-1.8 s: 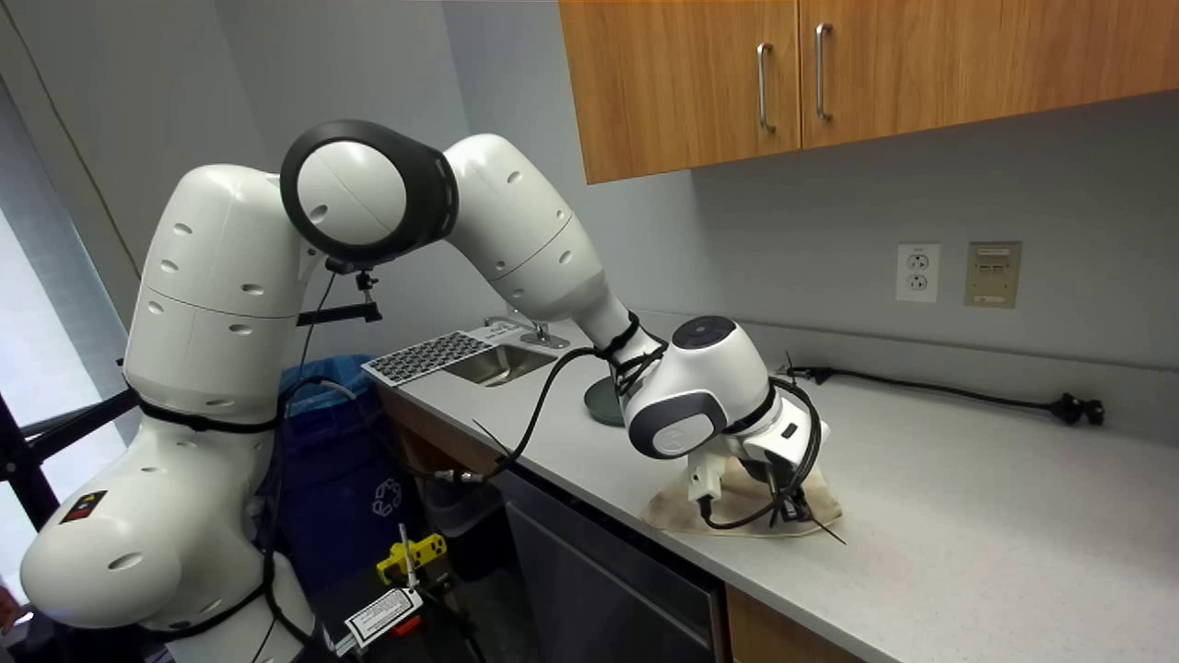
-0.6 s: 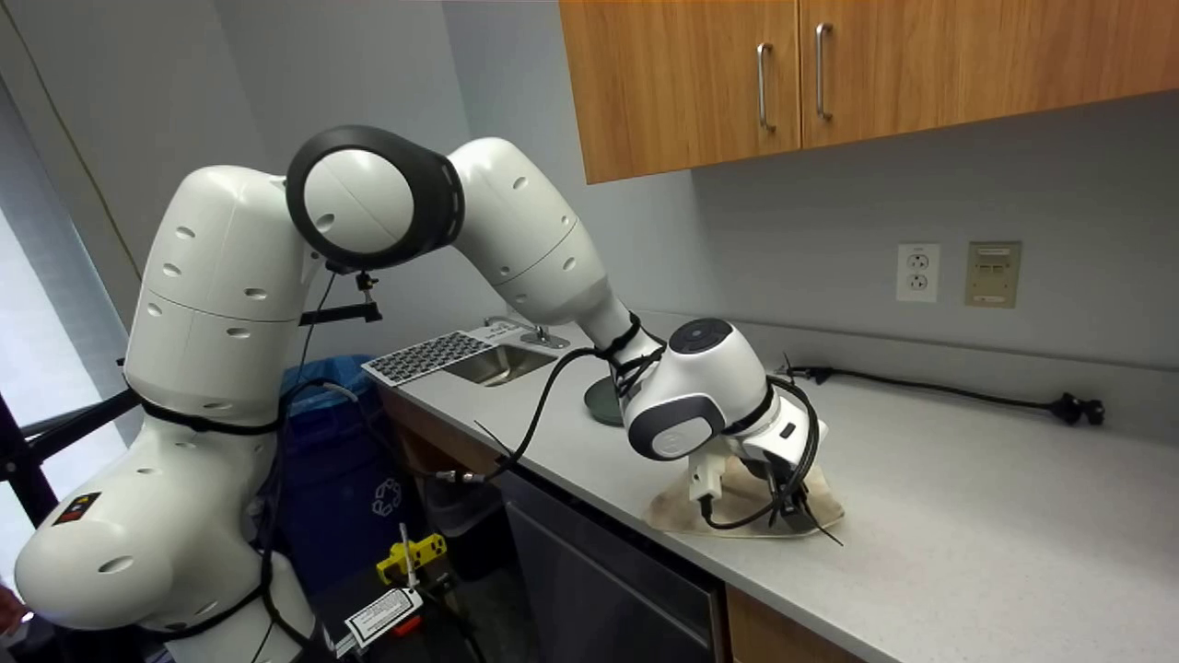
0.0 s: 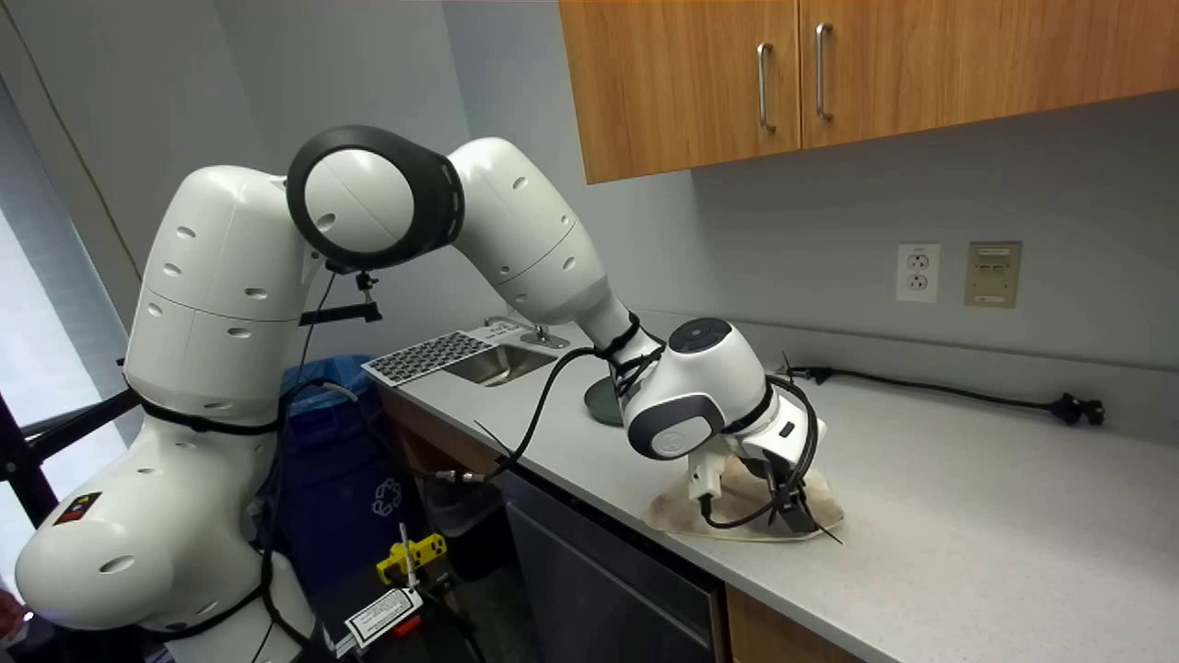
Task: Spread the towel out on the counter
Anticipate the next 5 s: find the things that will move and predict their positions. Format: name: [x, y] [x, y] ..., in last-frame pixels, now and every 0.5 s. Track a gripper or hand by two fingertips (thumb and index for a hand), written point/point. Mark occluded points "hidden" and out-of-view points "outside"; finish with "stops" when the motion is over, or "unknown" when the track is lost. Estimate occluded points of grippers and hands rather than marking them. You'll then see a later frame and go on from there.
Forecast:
human hand: outside [7, 518]/[31, 534] outside [6, 394]/[24, 407] [50, 424]/[72, 462] [88, 449]/[124, 450] [77, 468]/[105, 483] [78, 460]/[105, 478] [81, 457]/[111, 471] [81, 483]/[97, 503] [85, 483]/[97, 506]
gripper: [809, 528]/[798, 488] [809, 528]/[798, 488] [813, 520]/[798, 470] [795, 466]/[774, 421] [756, 425]/[736, 398] [771, 424]/[766, 419] [787, 423]/[787, 422] [794, 463]/[794, 463] [780, 452]/[780, 451] [788, 464]/[788, 464] [795, 473]/[795, 473]

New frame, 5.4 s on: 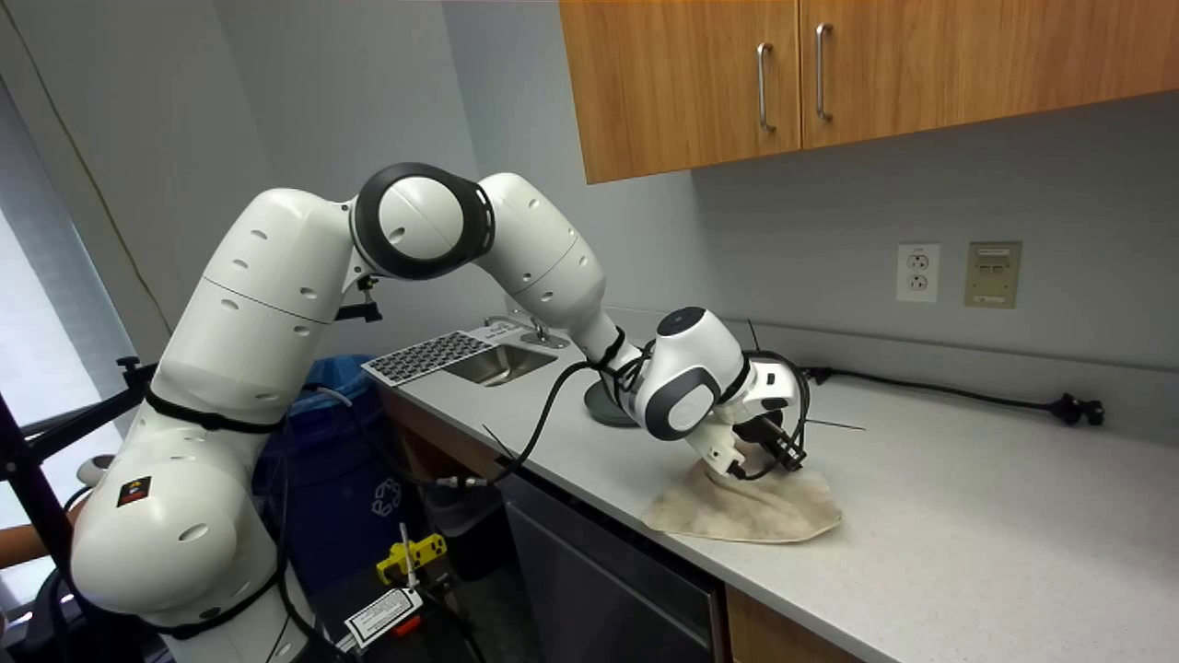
human hand: [88, 481]/[100, 505] [105, 469]/[118, 491] [101, 460]/[120, 479] [89, 449]/[117, 459] [78, 444]/[113, 450] [72, 447]/[109, 455] [74, 446]/[110, 455] [76, 444]/[112, 455] [87, 452]/[116, 463] [96, 466]/[114, 484] [92, 487]/[106, 509]
gripper: [796, 471]/[795, 471] [777, 456]/[776, 456] [749, 442]/[748, 442] [747, 443]/[747, 442] [768, 443]/[768, 443] [804, 438]/[804, 438] [805, 431]/[805, 431] [763, 422]/[763, 422] [758, 444]/[758, 444] [767, 437]/[766, 436] [763, 452]/[762, 452]

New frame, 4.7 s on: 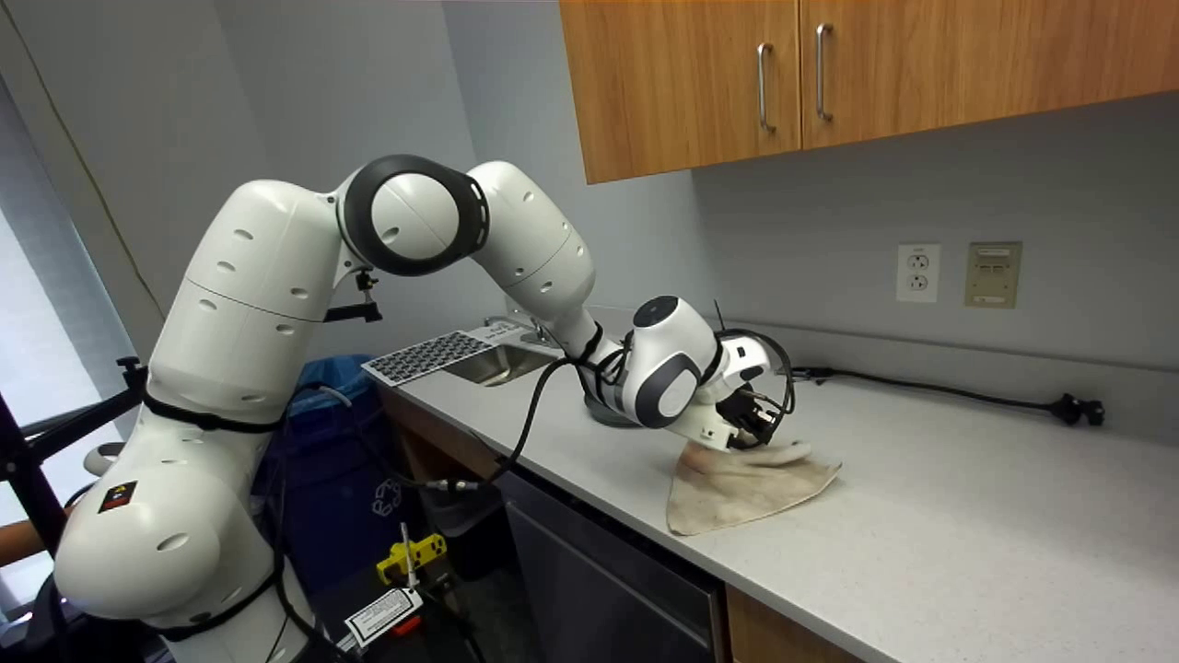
stained beige towel: [744, 483] [745, 482] [755, 479] [763, 473] stops
human hand: [98, 470]/[112, 492] [90, 494]/[103, 516] [79, 505]/[94, 525] [71, 476]/[86, 502] [62, 426]/[75, 460] outside outside outside outside outside outside
gripper: [765, 438]/[765, 438] [764, 451]/[764, 451] [773, 441]/[772, 441] [783, 431]/[783, 431] [790, 421]/[790, 421] [788, 420]/[788, 420] [755, 414]/[755, 413] [689, 416]/[688, 416] [677, 407]/[677, 406] [708, 409]/[703, 407] [727, 410]/[707, 403]

